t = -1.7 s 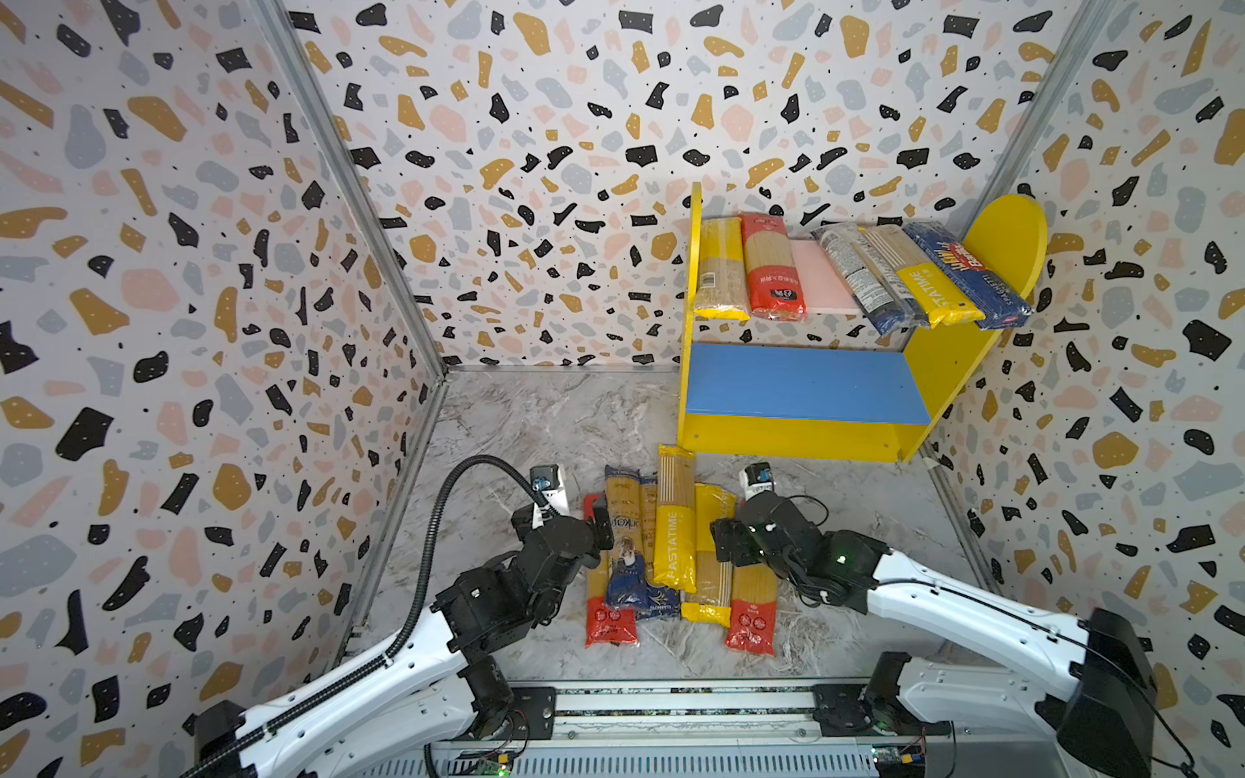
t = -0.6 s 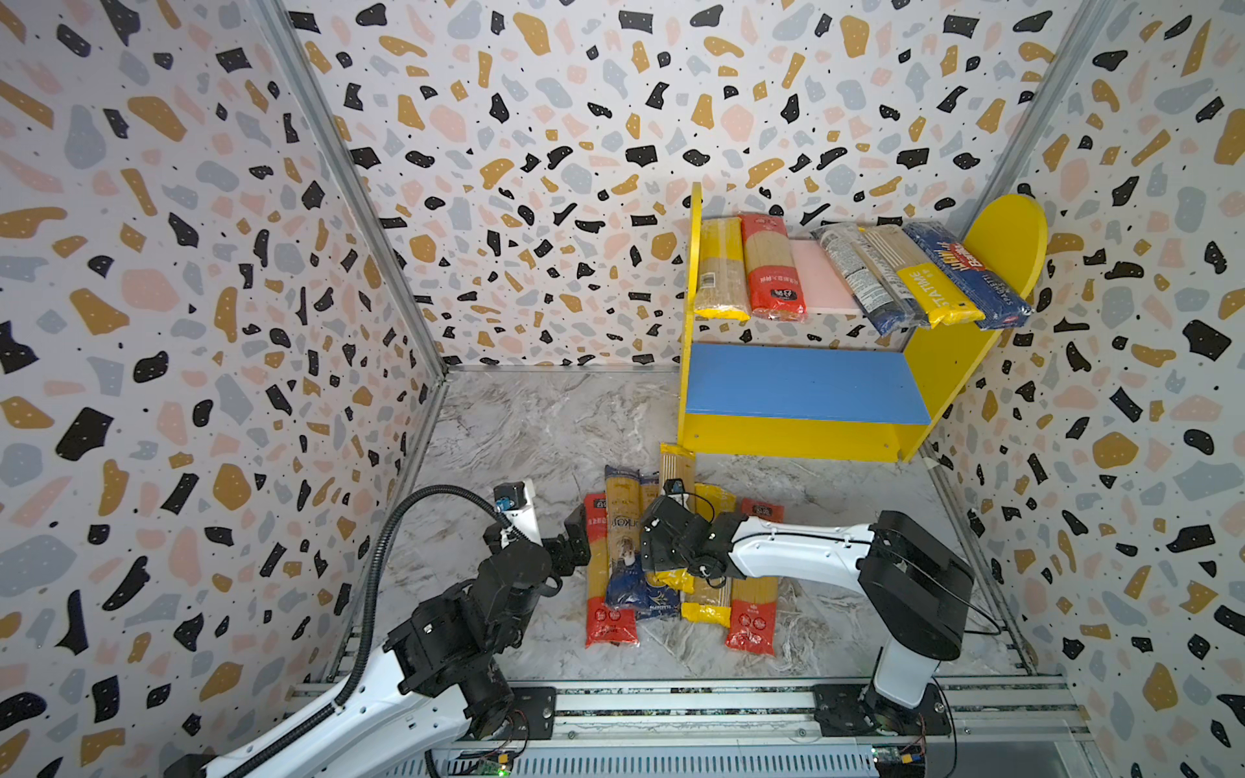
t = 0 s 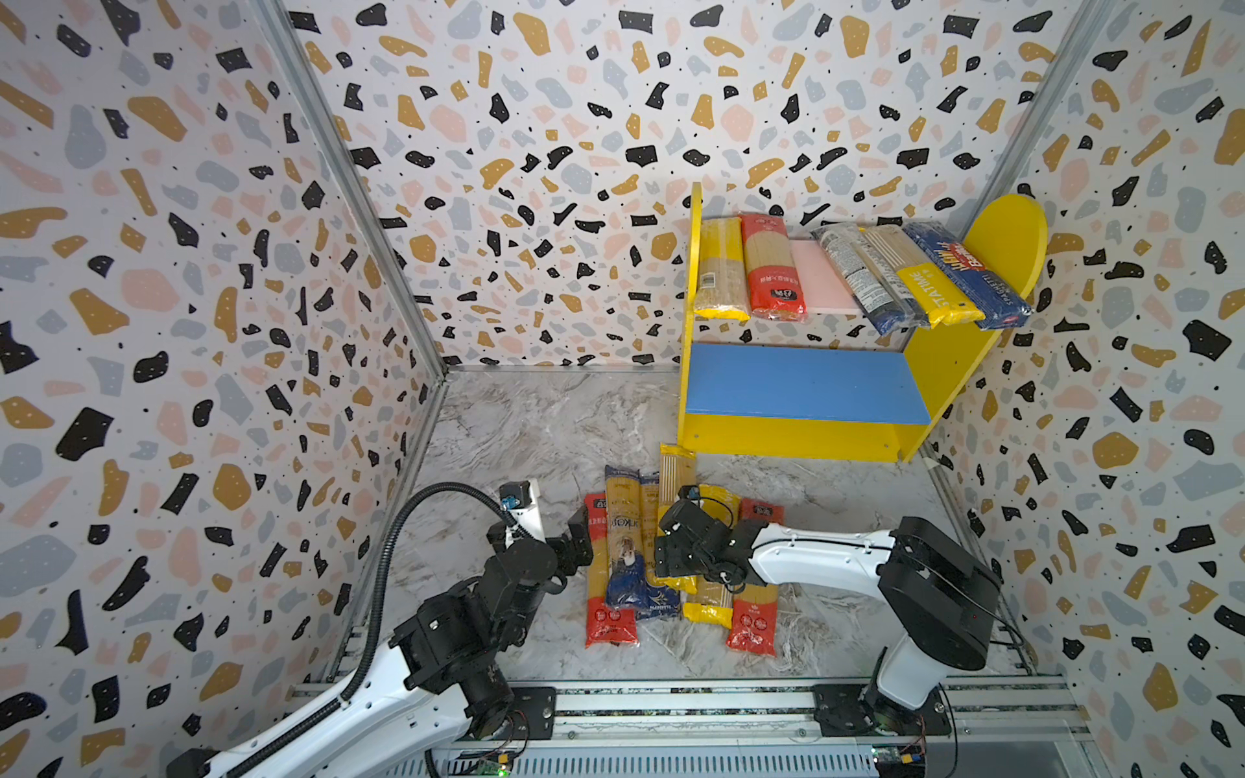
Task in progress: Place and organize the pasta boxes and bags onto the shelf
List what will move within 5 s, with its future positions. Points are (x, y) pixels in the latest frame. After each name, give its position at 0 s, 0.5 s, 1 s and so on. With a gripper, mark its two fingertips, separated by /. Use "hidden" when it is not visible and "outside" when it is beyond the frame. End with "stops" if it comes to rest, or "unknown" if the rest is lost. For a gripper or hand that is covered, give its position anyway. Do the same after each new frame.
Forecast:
yellow and clear spaghetti bag: (675, 517) (679, 519) (684, 521) (702, 527) (733, 517) (766, 450) (809, 334) (852, 218) (836, 230) (821, 244) (815, 265)
robot's left gripper: (531, 512)/(586, 509) (528, 510)/(583, 507) (526, 504)/(582, 501) (531, 498)/(588, 495) (538, 490)/(595, 487) (547, 471)/(606, 470) (540, 467)/(600, 465) (543, 460)/(604, 459) (547, 454)/(608, 455) stops
robot's right gripper: (657, 555)/(698, 552) (655, 548)/(680, 547) (672, 554)/(692, 552) (700, 561)/(716, 558) (738, 558)/(752, 555) (773, 517)/(786, 512) (788, 450)/(803, 444) (836, 275)/(853, 275) (828, 279)/(842, 279) (814, 274)/(840, 274) (825, 259)/(859, 259)

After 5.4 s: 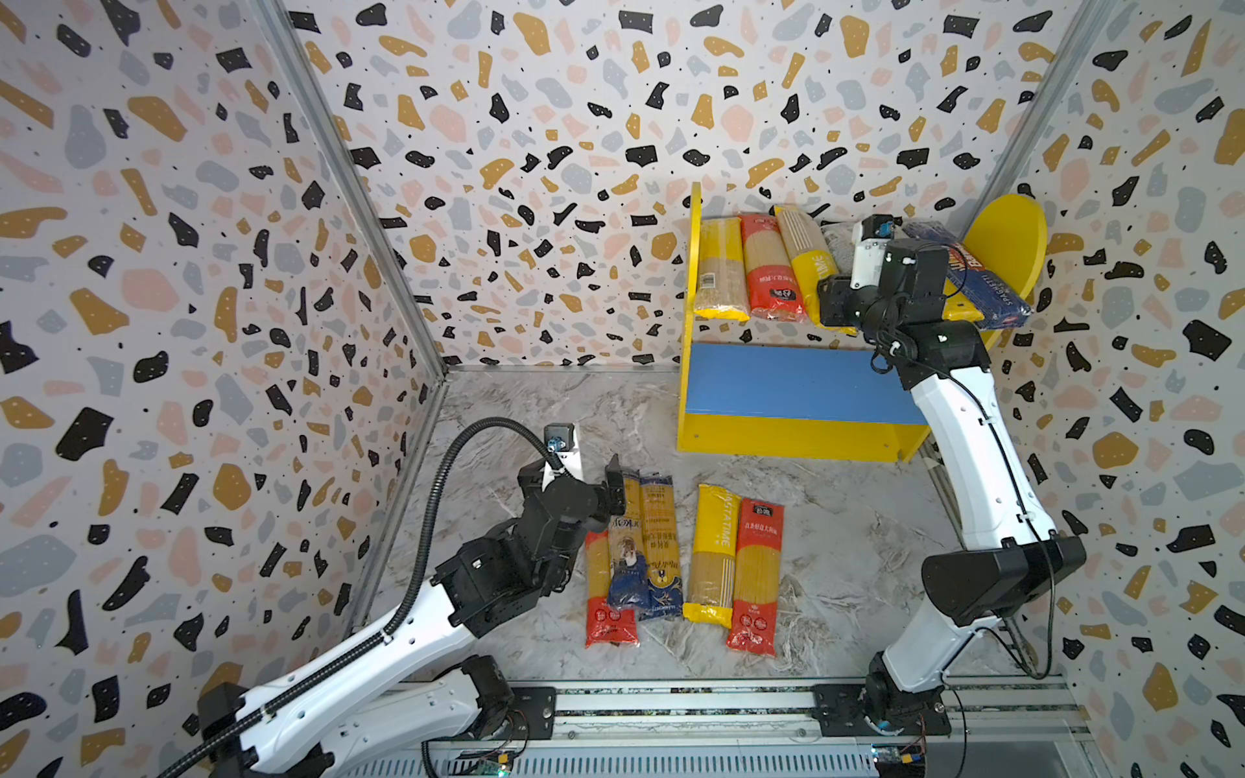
robot's left gripper: (556, 457)/(616, 459) (549, 458)/(609, 458) (556, 477)/(614, 477) (570, 511)/(622, 509) (576, 529)/(626, 530) (576, 535)/(625, 535) (566, 551)/(615, 549) (573, 543)/(622, 542) (573, 538)/(622, 538) (566, 532)/(617, 532) (557, 520)/(610, 519)
robot's right gripper: (819, 285)/(842, 286) (824, 292)/(867, 293) (826, 353)/(871, 349) (766, 502)/(804, 494) (738, 548)/(776, 539) (716, 553)/(757, 542) (710, 561)/(757, 553) (737, 606)/(787, 604) (729, 613)/(776, 614) (742, 610)/(763, 612) (747, 599)/(763, 600)

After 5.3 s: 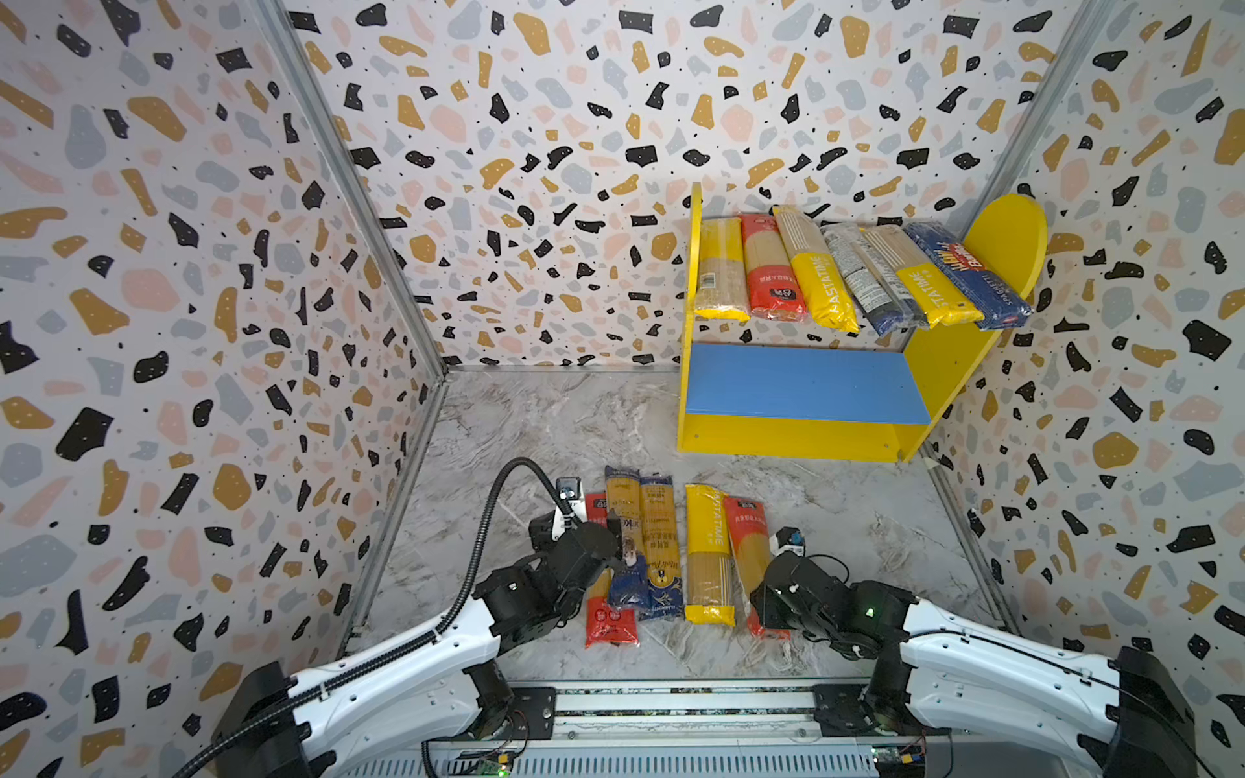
red spaghetti bag: (755, 566) (748, 553) (744, 527) (747, 485) (745, 437) (740, 391) (721, 373) (706, 371) stops
robot's left gripper: (558, 514)/(612, 513) (558, 511)/(611, 510) (554, 507)/(609, 506) (557, 495)/(613, 494) (555, 485)/(612, 486) (555, 478)/(613, 481) (549, 476)/(608, 478) (535, 480)/(595, 480) (529, 484)/(590, 483) (538, 498)/(595, 496) (564, 526)/(614, 526)
robot's right gripper: (752, 596)/(766, 597) (747, 581)/(757, 582) (744, 558)/(752, 560) (749, 524)/(757, 526) (745, 465)/(751, 468) (737, 419)/(744, 422) (717, 392)/(723, 395) (696, 372)/(712, 379) (700, 377)/(719, 383) (684, 456)/(713, 452) (695, 581)/(735, 570)

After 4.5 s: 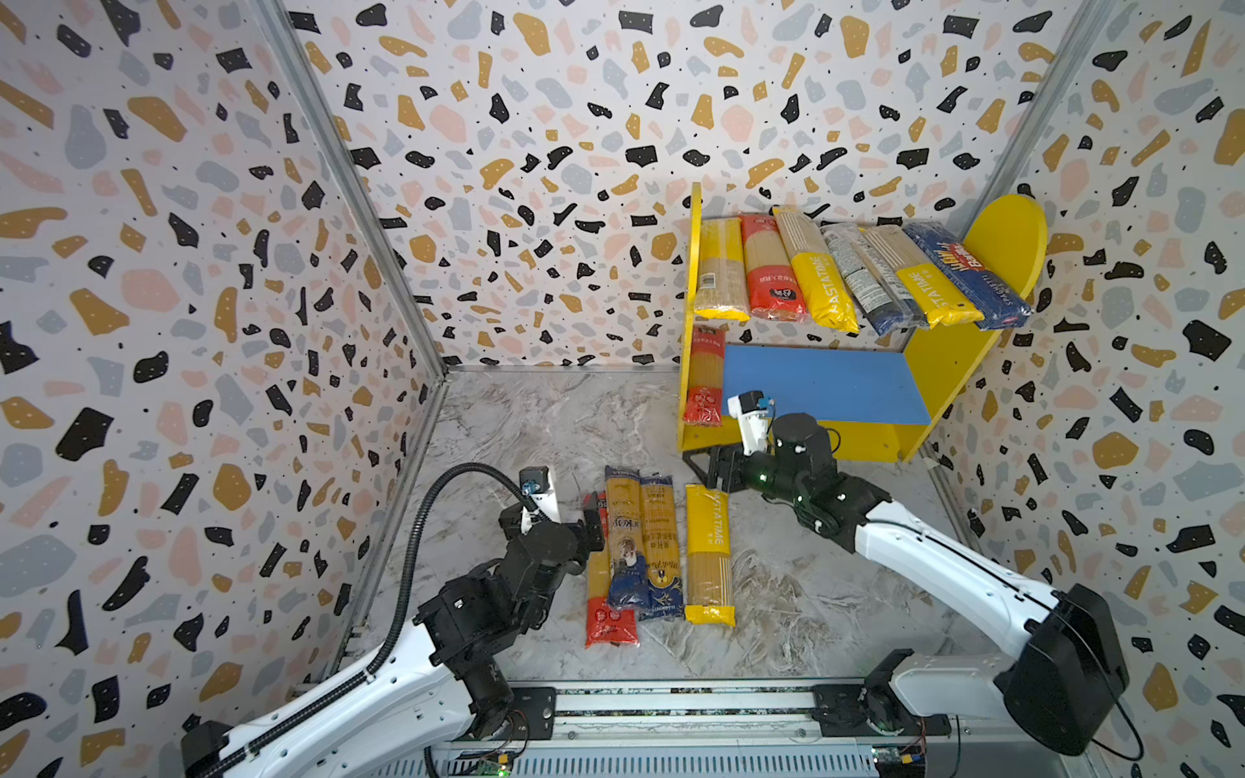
yellow spaghetti bag with window: (708, 554) (708, 554) (708, 554) (708, 554) (716, 558) (737, 561) (747, 558) (753, 540) (771, 495) (770, 434) (767, 383)
robot's left gripper: (538, 498)/(595, 496) (564, 526)/(614, 526) (593, 546)/(642, 552) (598, 548)/(645, 558) (603, 550)/(651, 567) (638, 535)/(684, 563) (654, 524)/(700, 556) (652, 523)/(700, 554) (654, 513)/(704, 542) (641, 508)/(692, 539) (630, 503)/(683, 533)
robot's right gripper: (684, 455)/(713, 451) (695, 581)/(735, 570) (698, 600)/(741, 589) (685, 593)/(729, 584) (706, 585)/(723, 585) (743, 589)/(757, 591) (745, 592)/(758, 595) (750, 580)/(760, 582) (765, 533)/(776, 535) (765, 461)/(776, 465) (759, 407)/(771, 412)

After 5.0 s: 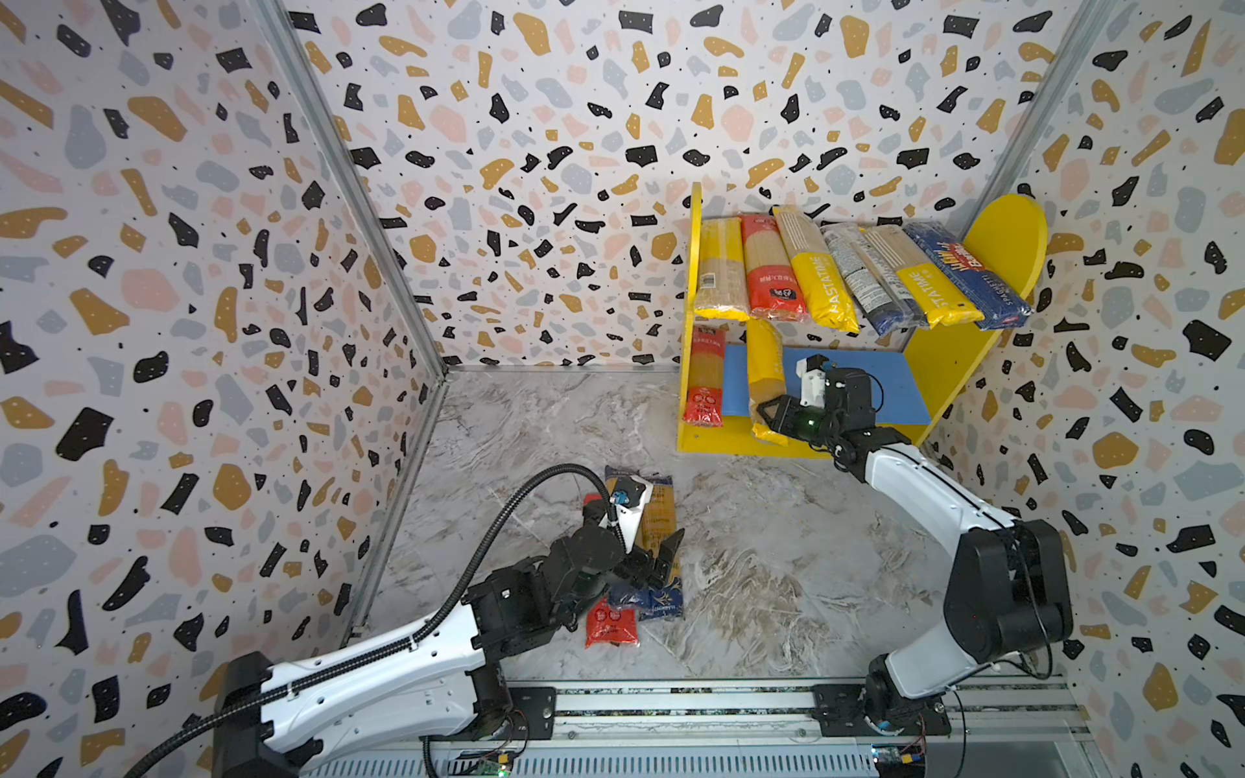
blue-ended spaghetti bag: (659, 545) (659, 545) (659, 545) (659, 545) (659, 545) (659, 545) (661, 544) (670, 543) (675, 540) (696, 551) (721, 558)
robot's left gripper: (629, 503)/(682, 533) (620, 505)/(672, 534) (615, 506)/(668, 534) (606, 514)/(659, 537) (573, 526)/(628, 533) (557, 528)/(613, 532) (549, 528)/(605, 531) (549, 528)/(606, 531) (548, 528)/(605, 532) (549, 526)/(606, 530) (558, 519)/(617, 524)
robot's right gripper: (758, 406)/(771, 410) (745, 398)/(762, 403) (742, 381)/(771, 389) (729, 448)/(761, 449) (683, 545)/(727, 535) (652, 571)/(697, 556) (637, 577)/(681, 560) (670, 577)/(716, 564) (676, 570)/(694, 564) (696, 584)/(711, 580) (724, 591)/(734, 591)

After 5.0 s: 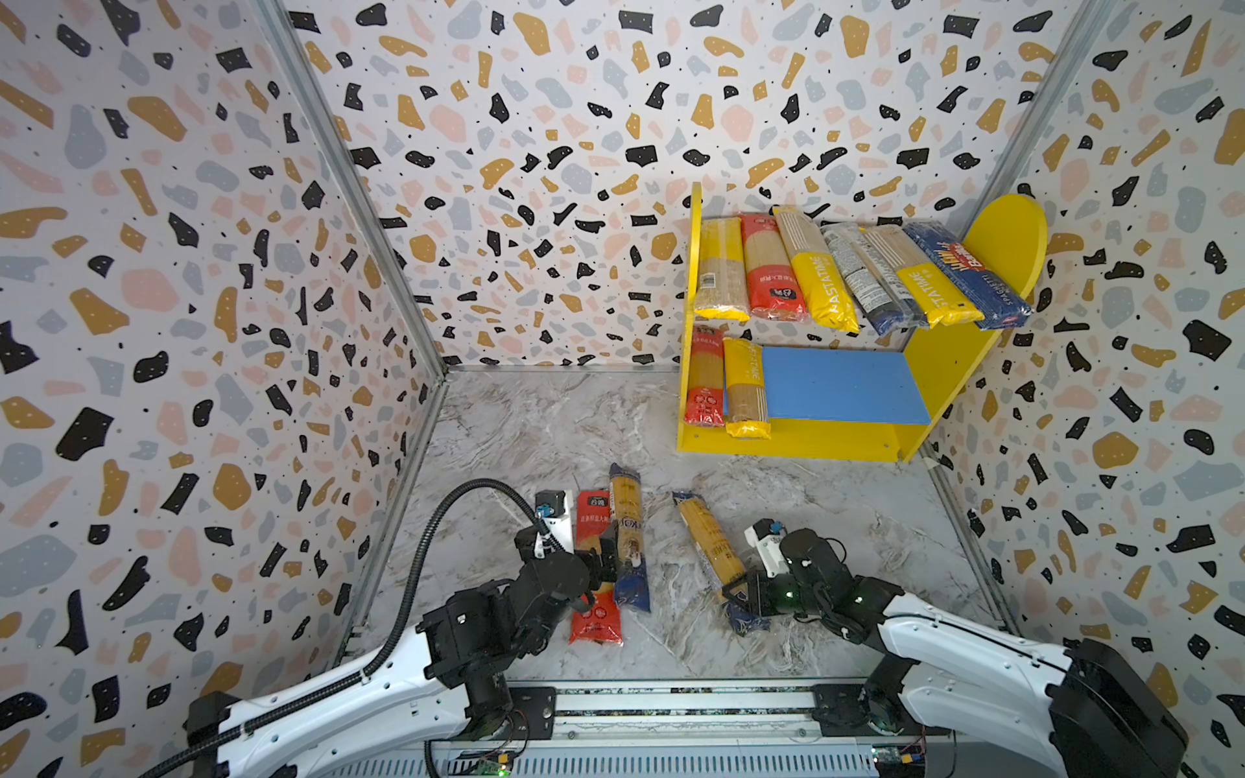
blue-ended spaghetti bag: (720, 558) (741, 548) (772, 513) (804, 472) (815, 422) (804, 394) (793, 387) stops
robot's left gripper: (558, 521)/(616, 525) (558, 510)/(618, 513) (559, 504)/(619, 507) (561, 502)/(622, 508) (564, 497)/(625, 506) (557, 494)/(619, 503) (548, 492)/(610, 499) (543, 494)/(605, 498) (538, 502)/(598, 503) (535, 516)/(593, 516) (519, 524)/(575, 521)
robot's right gripper: (723, 592)/(733, 591) (745, 589)/(754, 588) (776, 551)/(786, 550) (794, 506)/(806, 508) (804, 458)/(814, 463) (797, 408)/(807, 411) (790, 403)/(800, 407) (783, 379)/(810, 388) (787, 441)/(819, 448) (713, 547)/(753, 542) (636, 572)/(679, 562)

